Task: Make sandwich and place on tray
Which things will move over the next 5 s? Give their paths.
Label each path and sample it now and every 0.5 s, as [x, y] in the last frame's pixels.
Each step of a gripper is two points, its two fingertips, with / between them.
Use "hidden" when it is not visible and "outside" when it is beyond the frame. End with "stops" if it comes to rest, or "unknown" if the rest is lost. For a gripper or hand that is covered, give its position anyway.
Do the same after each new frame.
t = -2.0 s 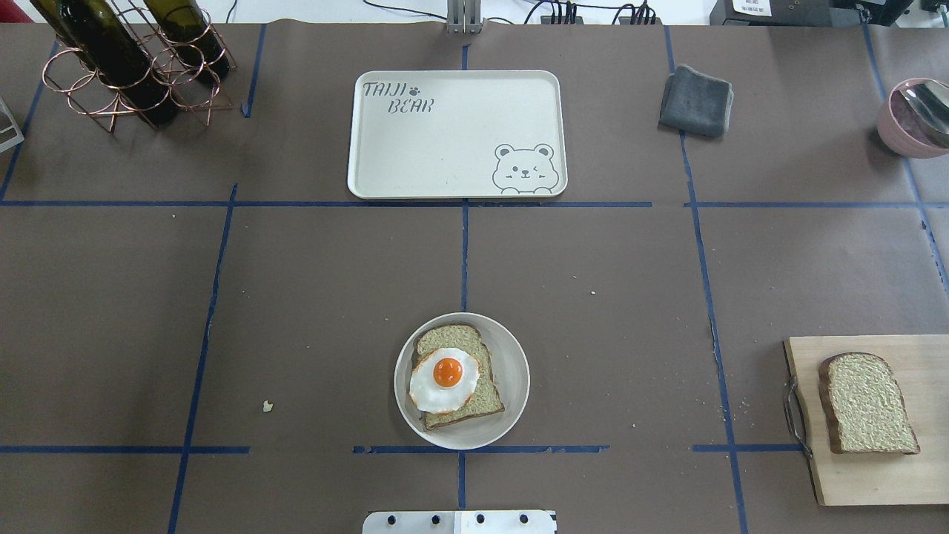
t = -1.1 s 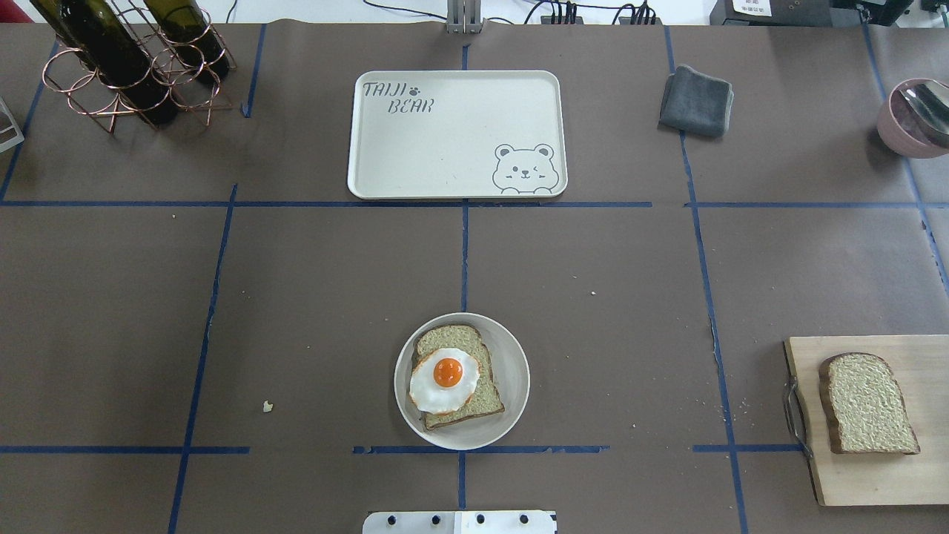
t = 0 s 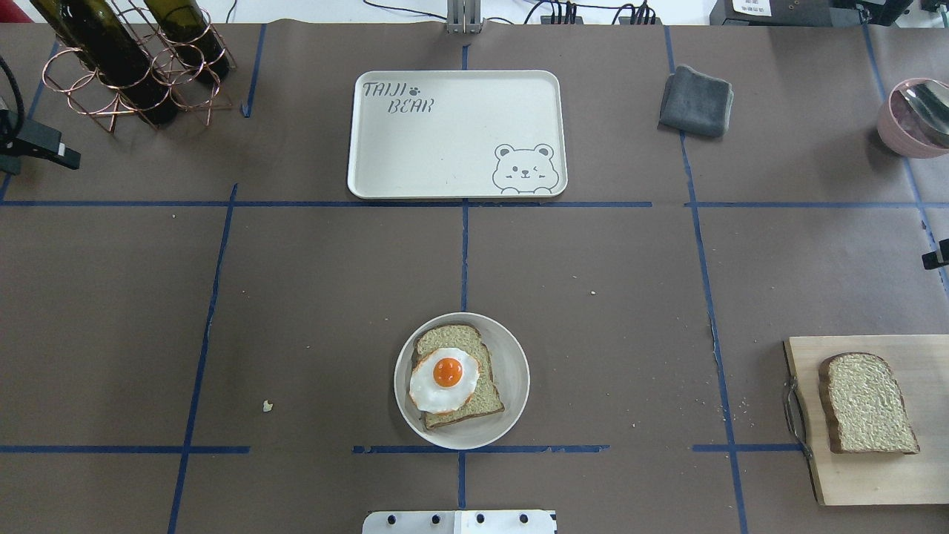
plain bread slice: [867, 405] [867, 405] [867, 405] [867, 405] [867, 405] [867, 405] [866, 405] [838, 397] [826, 377] [737, 326] [614, 301]
robot's left gripper: [17, 168]/[72, 163] [115, 200]/[166, 187] [150, 205]/[201, 188] [160, 206]/[211, 189] stops
robot's right gripper: [925, 256]/outside [912, 324]/outside [877, 365]/[929, 368] [868, 389]/[917, 392] [876, 400]/[914, 402] [882, 403]/[902, 403] [889, 403]/[892, 404] [871, 394]/[873, 394] [861, 369]/[862, 369] [778, 311]/[779, 311] [658, 289]/[660, 290]

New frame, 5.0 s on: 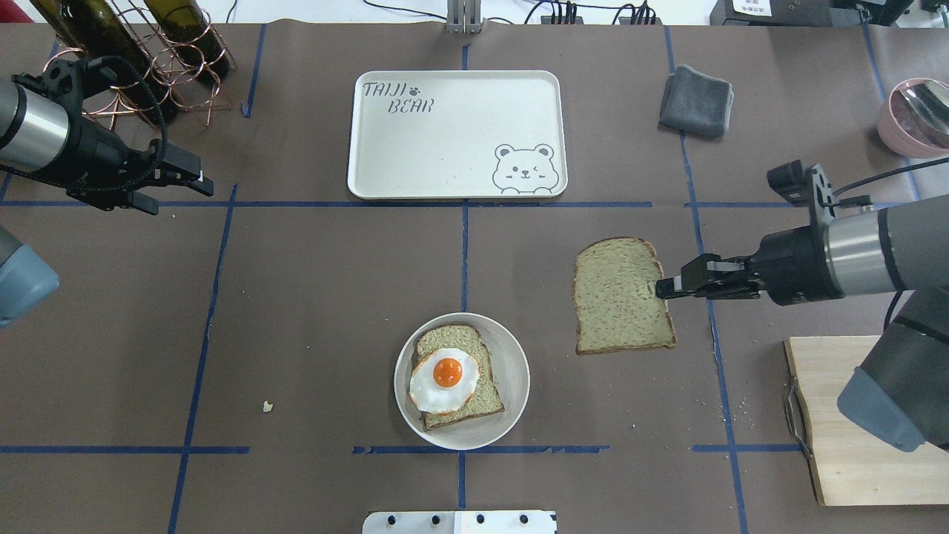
plain bread slice: [621, 297] [514, 361] [462, 382] [451, 380] [452, 372] [457, 372] [461, 372] stops
robot's left gripper: [158, 208]/[209, 191] [157, 210]/[208, 193] [155, 211]/[206, 195] [154, 212]/[204, 196] [158, 213]/[208, 197] [213, 237]/[262, 220] [287, 300]/[333, 282] [347, 348]/[380, 336] [371, 383]/[398, 373] [384, 398]/[409, 390] [395, 405]/[415, 398]
robot's right gripper: [667, 287]/[668, 287] [549, 349]/[550, 349] [491, 383]/[492, 383] [479, 378]/[480, 378] [485, 366]/[490, 366] [487, 348]/[528, 352] [536, 309]/[595, 318] [594, 277]/[657, 280] [625, 265]/[688, 265] [640, 253]/[703, 255] [646, 253]/[709, 255]

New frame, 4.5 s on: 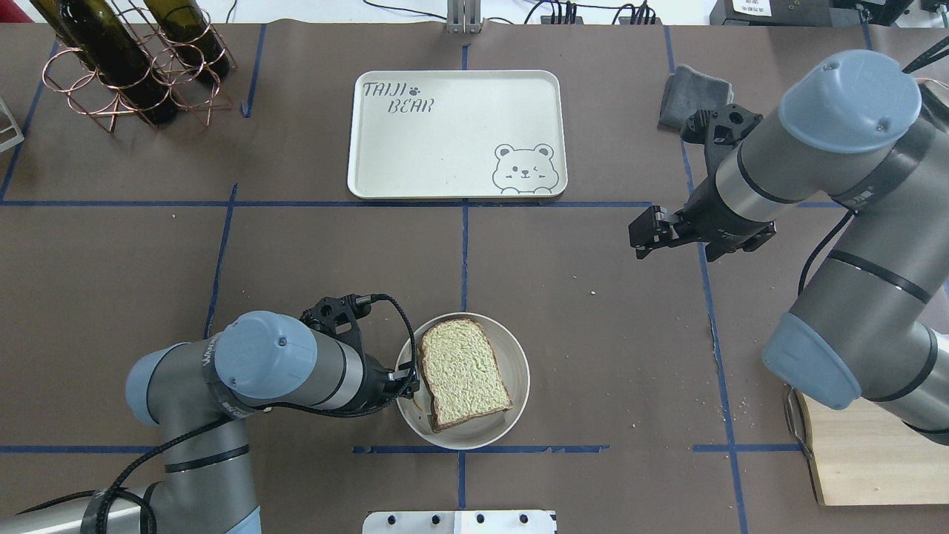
plain bread slice: [464, 372] [467, 372] [469, 372] [482, 364] [498, 352] [479, 266] [467, 195] [465, 160] [462, 137] [458, 114] [455, 100]
round white plate: [463, 381] [465, 381] [467, 380] [480, 372] [497, 360] [478, 276] [466, 206] [464, 172] [461, 150] [459, 127] [456, 115]
bread slice with egg topping: [461, 378] [464, 378] [466, 378] [479, 371] [494, 360] [477, 277] [465, 207] [463, 174] [459, 153] [456, 132] [453, 120]
fried egg: [446, 381] [449, 382] [452, 383] [463, 376] [478, 366] [461, 282] [450, 212] [450, 178] [449, 157] [447, 136] [447, 123]
robot's left gripper: [385, 400]/[410, 392] [396, 405]/[415, 398] [408, 404]/[413, 402] [428, 398]/[430, 396] [437, 383]/[440, 382] [409, 299]/[412, 297] [410, 230]/[412, 228] [411, 193]/[413, 192] [419, 166]/[421, 164] [421, 156]/[423, 154] [407, 167]/[418, 153]
robot's right gripper: [640, 253]/[703, 255] [646, 253]/[710, 255] [657, 255]/[721, 257] [705, 252]/[767, 247] [781, 242]/[844, 229] [898, 229]/outside outside outside stops

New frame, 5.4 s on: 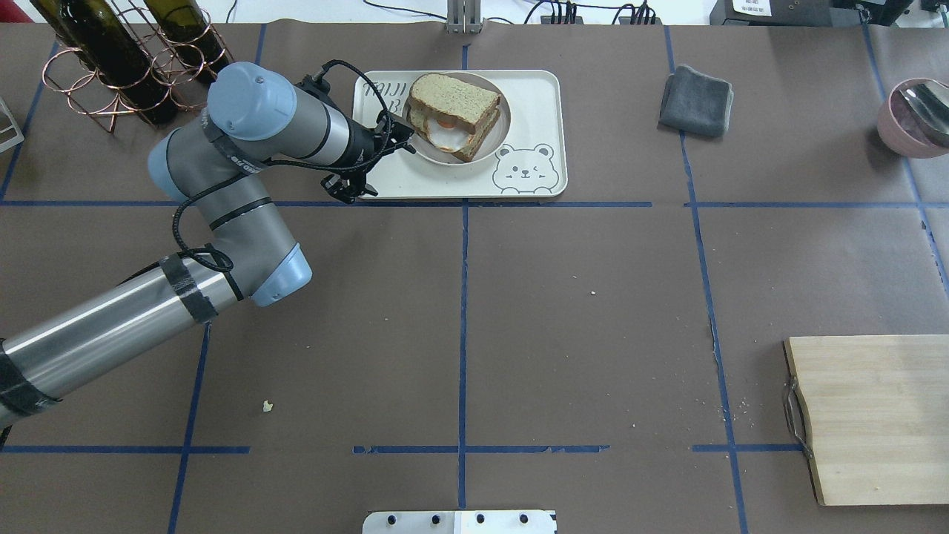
robot's left gripper: [377, 188]/[408, 154] [316, 199]/[361, 167] [235, 184]/[291, 165] [115, 138]/[180, 136] outside/[13, 149] outside outside stops

